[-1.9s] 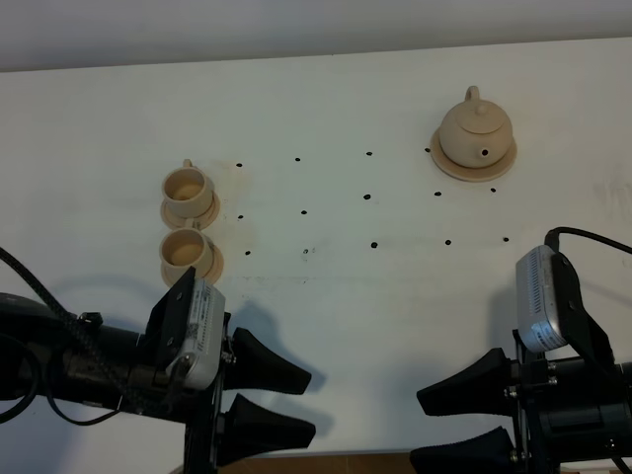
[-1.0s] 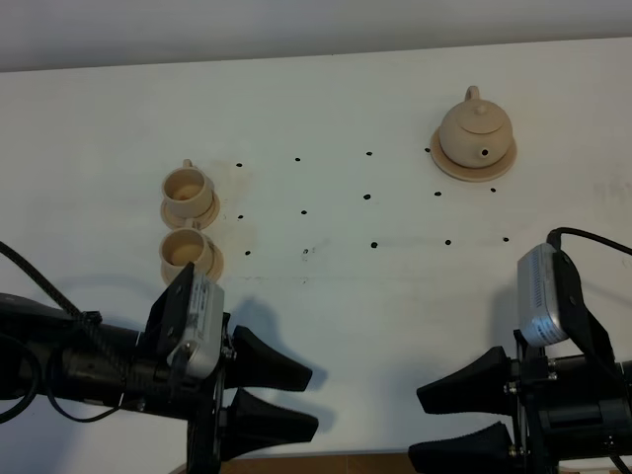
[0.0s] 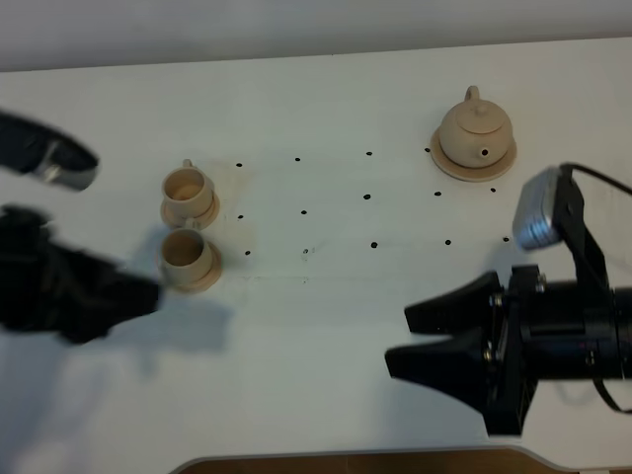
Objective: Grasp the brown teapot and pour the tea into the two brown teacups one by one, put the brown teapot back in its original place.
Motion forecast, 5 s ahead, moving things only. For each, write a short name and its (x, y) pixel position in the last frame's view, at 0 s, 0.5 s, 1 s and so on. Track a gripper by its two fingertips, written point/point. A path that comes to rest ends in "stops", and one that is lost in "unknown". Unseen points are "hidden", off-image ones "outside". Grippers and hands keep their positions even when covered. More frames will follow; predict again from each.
right gripper: (406, 318)/(386, 361) (397, 243)/(372, 284) (397, 210)/(369, 248) (376, 170)/(348, 200) (334, 118)/(314, 134) (316, 63)/(301, 70) (375, 57)/(349, 64) (463, 67)/(416, 79) (483, 74)/(436, 85) (494, 79)/(448, 89) (509, 82)/(464, 91)

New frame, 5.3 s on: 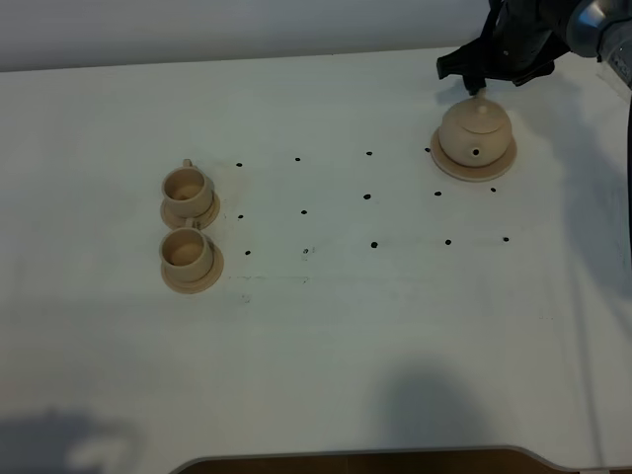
right gripper: (517, 84)/(473, 93) (540, 91)/(494, 95) (558, 103)/(511, 105) (575, 117)/(528, 117) (585, 117)/(537, 121) (590, 117)/(543, 124) (581, 123)/(536, 124) (577, 141)/(532, 142) (566, 156)/(520, 157) (554, 170)/(508, 171) (541, 169)/(495, 171)

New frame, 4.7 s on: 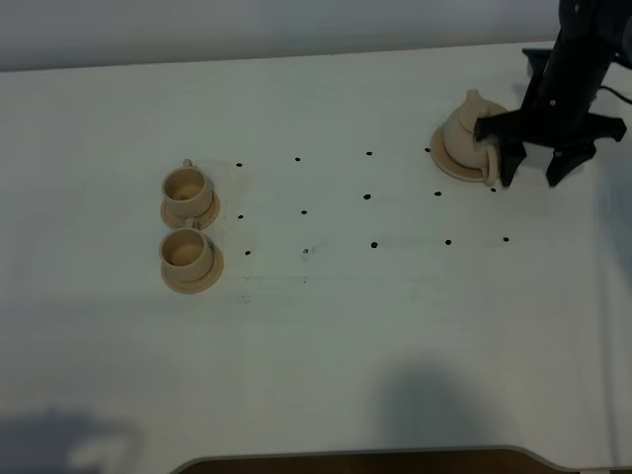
right gripper: (551, 186)/(506, 186) (536, 159)/(489, 162) (523, 141)/(476, 147) (518, 150)/(473, 159) (519, 155)/(475, 165) (523, 157)/(480, 168) (527, 160)/(484, 170) (524, 160)/(482, 170) (519, 159)/(481, 168) (517, 162)/(481, 170) (511, 166)/(484, 173)

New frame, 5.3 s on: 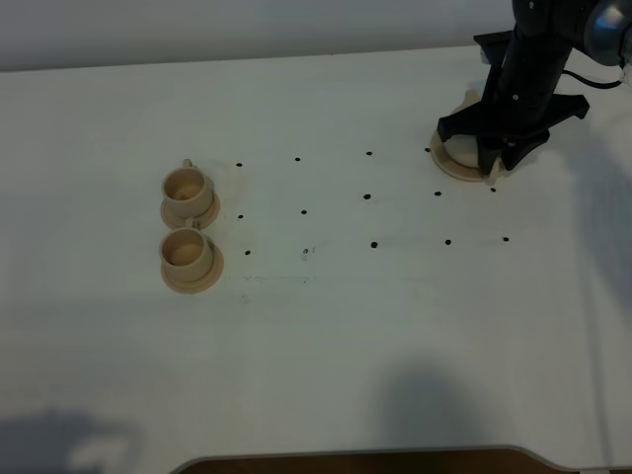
right gripper: (509, 169)/(486, 175) (505, 170)/(492, 174) (507, 157)/(493, 161) (509, 146)/(494, 150) (507, 150)/(492, 154) (506, 166)/(491, 171) (512, 168)/(481, 174) (515, 173)/(481, 180) (517, 176)/(483, 184) (521, 172)/(487, 183) (526, 166)/(493, 177)

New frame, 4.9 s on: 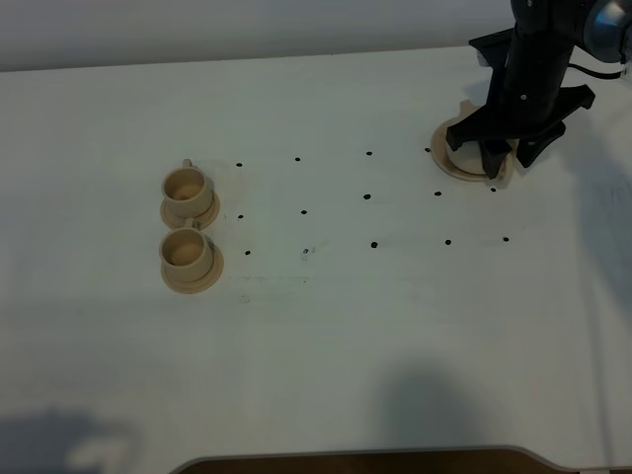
brown teapot: (481, 140) (481, 140) (481, 140) (481, 140) (481, 140) (480, 140) (480, 140) (471, 131) (436, 116) (335, 118) (262, 147)
right gripper: (525, 167)/(492, 178) (531, 162)/(498, 175) (536, 154)/(503, 169) (534, 154)/(504, 169) (526, 157)/(501, 169) (520, 159)/(505, 167) (519, 160)/(507, 167) (511, 148)/(497, 155) (476, 136)/(463, 143) (379, 141)/(367, 148) (310, 159)/(300, 168)

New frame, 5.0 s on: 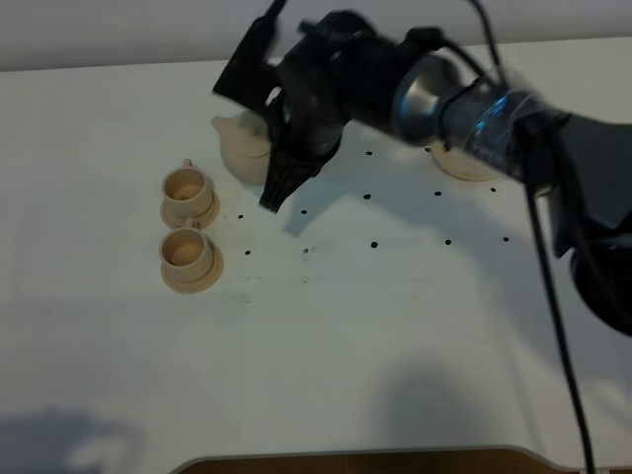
brown teapot: (257, 149) (231, 179) (235, 169) (236, 162) (233, 160) (229, 156) (220, 147) (221, 142) (225, 138) (230, 127) (232, 123)
right gripper: (304, 161)/(294, 170) (278, 182)/(271, 193) (281, 167)/(276, 178) (280, 157)/(278, 168) (276, 153)/(275, 165) (271, 147)/(271, 159) (259, 134)/(262, 145) (256, 125)/(260, 136) (257, 119)/(262, 130) (262, 108)/(267, 119) (264, 103)/(269, 114)

